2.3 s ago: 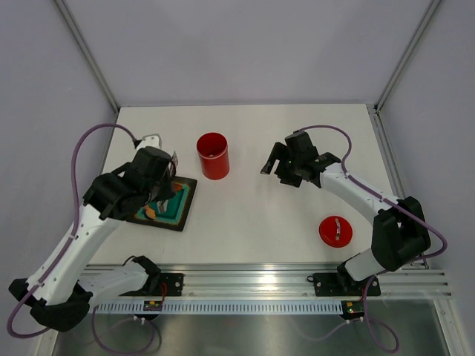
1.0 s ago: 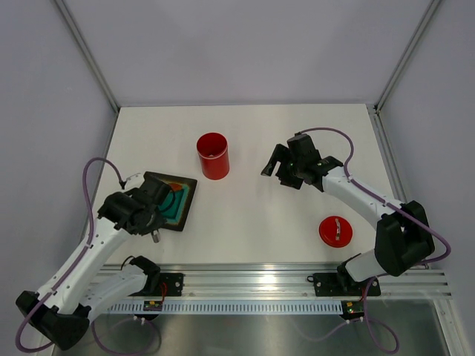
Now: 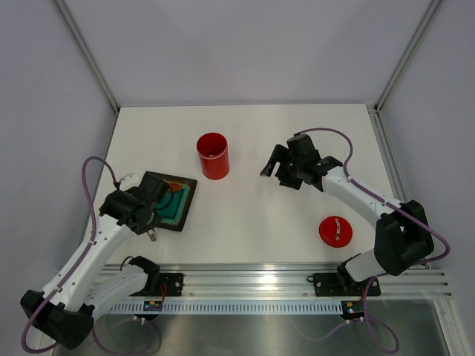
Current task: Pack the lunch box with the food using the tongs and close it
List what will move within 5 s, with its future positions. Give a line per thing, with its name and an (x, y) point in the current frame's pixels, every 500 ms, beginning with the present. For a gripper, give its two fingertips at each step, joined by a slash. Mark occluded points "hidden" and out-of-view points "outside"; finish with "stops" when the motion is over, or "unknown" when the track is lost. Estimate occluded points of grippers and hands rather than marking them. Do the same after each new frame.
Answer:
metal tongs: (149, 222) (150, 222) (150, 221) (150, 219) (150, 218) (152, 223) (153, 224) (153, 222) (152, 210) (152, 201) (154, 193)
robot's left gripper: (145, 226)/(150, 224) (146, 228)/(151, 226) (148, 228)/(153, 226) (148, 225)/(156, 221) (147, 226)/(159, 220) (147, 231)/(160, 226) (149, 230)/(159, 227) (150, 227)/(158, 224) (151, 220)/(157, 218) (149, 208)/(155, 206) (151, 201)/(157, 198)

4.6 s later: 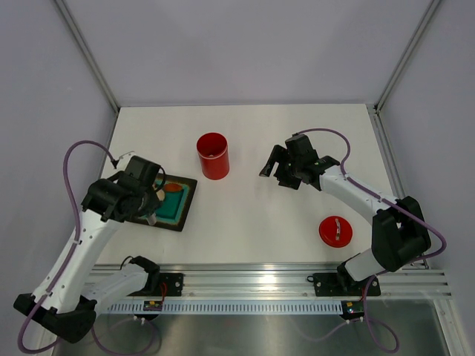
metal tongs: (152, 199) (155, 191) (171, 167) (186, 155) (194, 153) (196, 158) (196, 159) (178, 163) (154, 189) (152, 206) (153, 216)
golden fish-shaped biscuit: hidden (164, 177) (187, 150) (203, 140) (211, 139) (212, 145) hidden hidden hidden hidden hidden
robot's left gripper: (149, 207)/(155, 204) (152, 199)/(159, 197) (169, 176)/(175, 175) (186, 159)/(192, 158) (193, 162)/(198, 161) (193, 165)/(200, 164) (194, 165)/(201, 164) (184, 163)/(189, 162) (150, 198)/(156, 197) (149, 214)/(156, 213) (149, 227)/(158, 225)

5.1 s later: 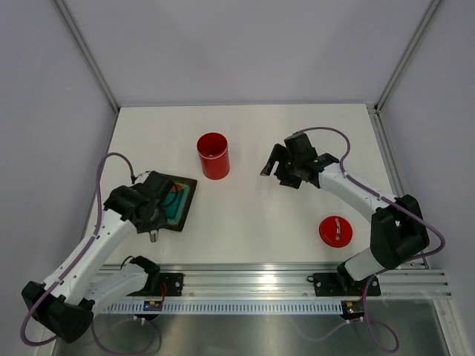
metal tongs: (154, 218) (156, 215) (159, 212) (160, 210) (158, 206) (157, 194) (179, 167) (199, 156) (203, 154) stops
round beige biscuit: hidden hidden hidden hidden hidden hidden (186, 147) (208, 139) stops
robot's left gripper: (149, 228)/(160, 226) (151, 225)/(164, 222) (152, 222)/(165, 219) (152, 220)/(167, 216) (154, 215)/(164, 213) (146, 204)/(156, 200) (176, 174)/(185, 173) (197, 162)/(205, 161) stops

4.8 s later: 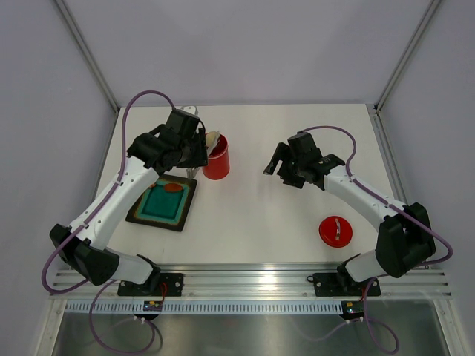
metal tongs: (202, 153) (201, 152) (199, 153) (183, 156) (158, 177) (148, 193) (151, 193) (154, 194) (155, 194) (154, 189) (157, 179)
round beige biscuit: (211, 139) (210, 139) (213, 150) (215, 156) stops
robot's left gripper: (195, 161)/(207, 160) (194, 161)/(206, 160) (193, 161)/(206, 160) (188, 161)/(193, 161) (152, 191)/(158, 190) (142, 206)/(151, 203) (146, 205)/(157, 203) (148, 204)/(159, 201) (149, 201)/(159, 199) (150, 197)/(157, 196) (156, 186)/(163, 184)

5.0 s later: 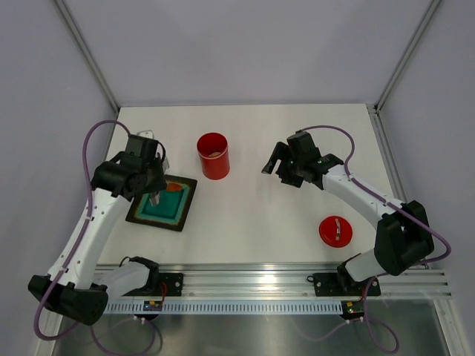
metal tongs: (158, 177) (192, 160) (197, 158) (195, 158) (181, 162) (164, 178) (169, 189) (172, 194) (165, 202) (159, 202) (160, 200)
robot's left gripper: (156, 186)/(163, 184) (185, 168)/(192, 168) (191, 166)/(198, 166) (192, 165)/(201, 165) (184, 164)/(189, 164) (158, 196)/(164, 195) (169, 198)/(174, 197) (173, 197)/(178, 196) (165, 210)/(171, 208) (155, 215)/(160, 214) (152, 211)/(165, 210)

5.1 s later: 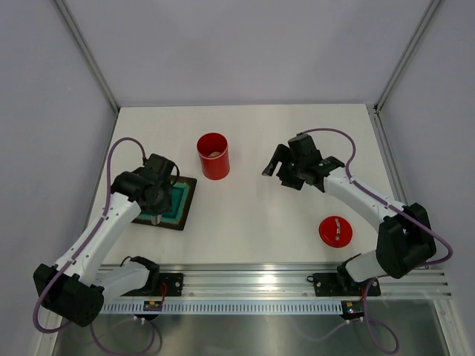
metal tongs: (160, 200) (161, 199) (163, 198) (159, 187) (155, 188) (173, 169) (192, 157) (199, 154) (201, 154) (189, 149) (180, 150)
oval orange-brown food piece: hidden hidden hidden hidden hidden (192, 149) (203, 144) (209, 143) hidden hidden hidden
robot's left gripper: (153, 210)/(165, 209) (155, 209)/(166, 209) (158, 207)/(168, 206) (157, 198)/(166, 197) (154, 199)/(162, 198) (163, 178)/(172, 178) (186, 164)/(194, 164) (192, 161)/(200, 161) (190, 161)/(205, 161) (182, 158)/(196, 158) (170, 159)/(185, 158)
robot's right gripper: (264, 173)/(282, 182) (264, 173)/(282, 182) (264, 173)/(283, 183) (264, 173)/(283, 182) (264, 173)/(283, 182) (264, 173)/(283, 182) (265, 173)/(283, 183) (266, 173)/(284, 183) (267, 173)/(286, 182) (300, 181)/(321, 191) (330, 213)/(350, 230)

